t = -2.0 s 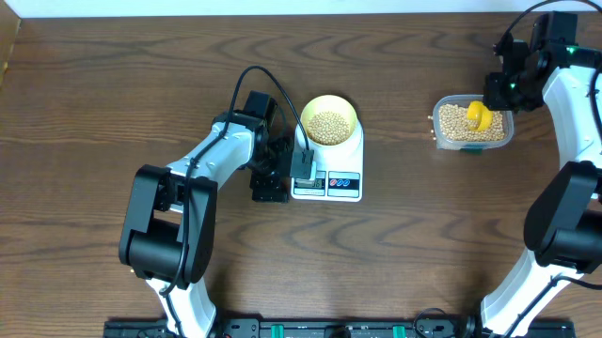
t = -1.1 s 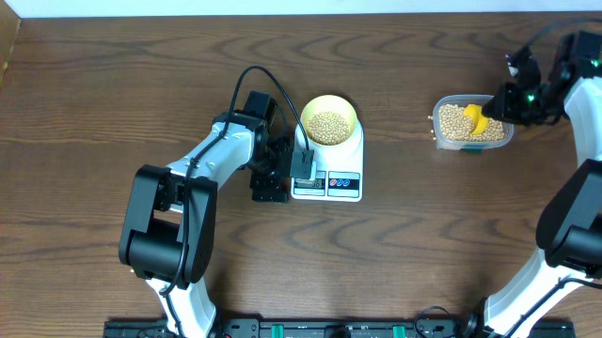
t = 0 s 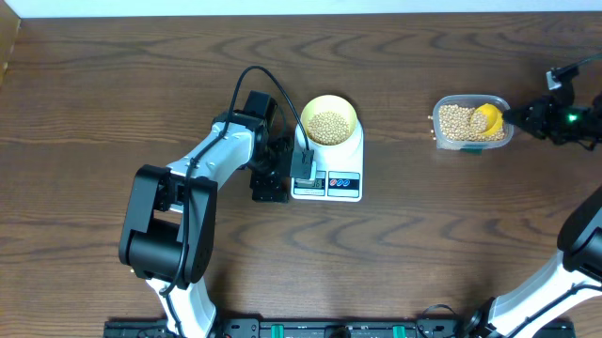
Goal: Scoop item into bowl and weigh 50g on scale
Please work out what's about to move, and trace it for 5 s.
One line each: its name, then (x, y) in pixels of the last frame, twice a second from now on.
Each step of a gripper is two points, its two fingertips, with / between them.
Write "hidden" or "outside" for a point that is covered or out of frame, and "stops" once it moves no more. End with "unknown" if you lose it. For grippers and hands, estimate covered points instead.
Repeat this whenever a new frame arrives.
yellow scoop: (488, 118) (490, 116) (489, 114) (473, 105) (427, 101) (381, 98) (350, 104) (342, 101) (339, 101) stops
robot's right gripper: (506, 115)/(506, 115) (508, 113)/(508, 113) (507, 112)/(507, 112) (493, 102)/(493, 102) (446, 96)/(446, 96) (395, 93)/(395, 93) (365, 99)/(365, 99) (357, 96)/(357, 96) (355, 88)/(355, 88) (347, 97)/(347, 97) (347, 98)/(347, 98)

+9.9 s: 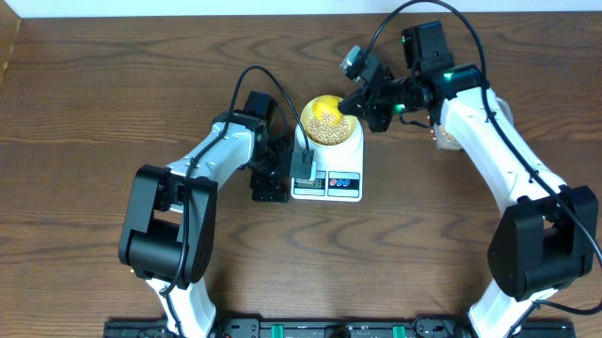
yellow scoop: (330, 109) (331, 110) (330, 109) (333, 108) (335, 107) (333, 108) (334, 113) (331, 101) (353, 92) (440, 95) (471, 115)
robot's right gripper: (340, 108)/(340, 108) (341, 109)/(341, 109) (341, 108)/(341, 108) (342, 107)/(342, 107) (344, 106)/(344, 106) (342, 108)/(342, 108) (342, 109)/(343, 109) (341, 104)/(341, 104) (363, 75)/(363, 75) (471, 85)/(471, 85) (493, 97)/(493, 97)

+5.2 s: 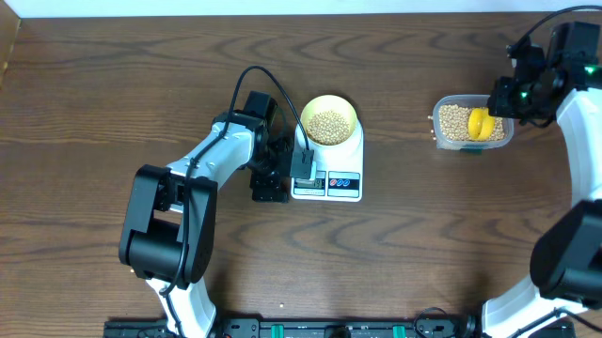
yellow scoop: (482, 122) (479, 122) (477, 122) (487, 117) (473, 107) (423, 96) (410, 99) (447, 110) (477, 123) (471, 117) (476, 118)
robot's right gripper: (489, 103)/(489, 103) (486, 102)/(486, 102) (484, 102)/(484, 102) (503, 97)/(503, 97) (507, 88)/(507, 88) (434, 80)/(434, 80) (424, 80)/(424, 80) (480, 100)/(480, 100) (485, 107)/(485, 107) (477, 103)/(477, 103) (489, 104)/(489, 104)

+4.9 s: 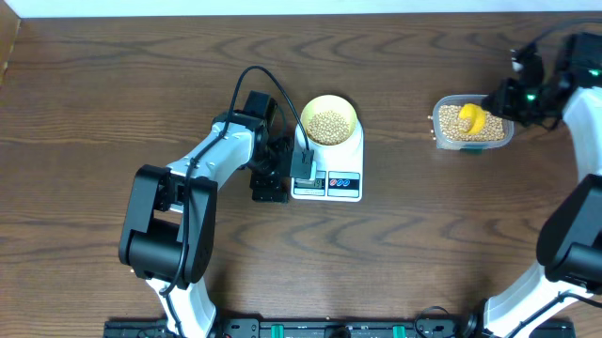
yellow scoop: (474, 117) (484, 117) (458, 101) (394, 95) (350, 94) (340, 97) (337, 98) stops
robot's right gripper: (484, 103)/(484, 103) (507, 105)/(507, 105) (477, 89)/(477, 89) (396, 75)/(396, 75) (362, 82)/(362, 82) (346, 89)/(346, 89) (346, 89)/(346, 89) stops

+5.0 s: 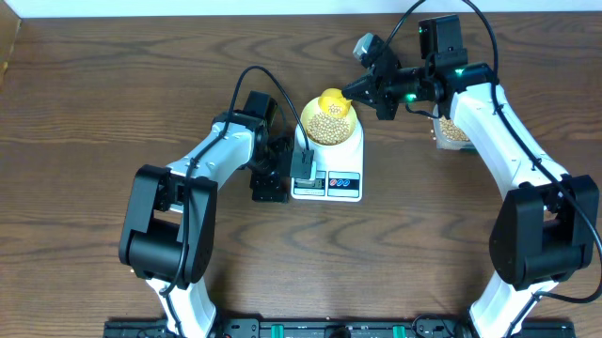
yellow scoop: (336, 101) (334, 98) (371, 90) (433, 78) (486, 96) (489, 112) (491, 109) (388, 72) (325, 96) (325, 100) (325, 106)
robot's right gripper: (343, 93)/(343, 93) (343, 93)/(343, 93) (354, 70)/(354, 70) (453, 61)/(453, 61) (513, 80)/(513, 80) (485, 92)/(485, 92) (481, 85)/(481, 85) (391, 61)/(391, 61) (325, 91)/(325, 91) (324, 99)/(324, 99) (324, 106)/(324, 106)

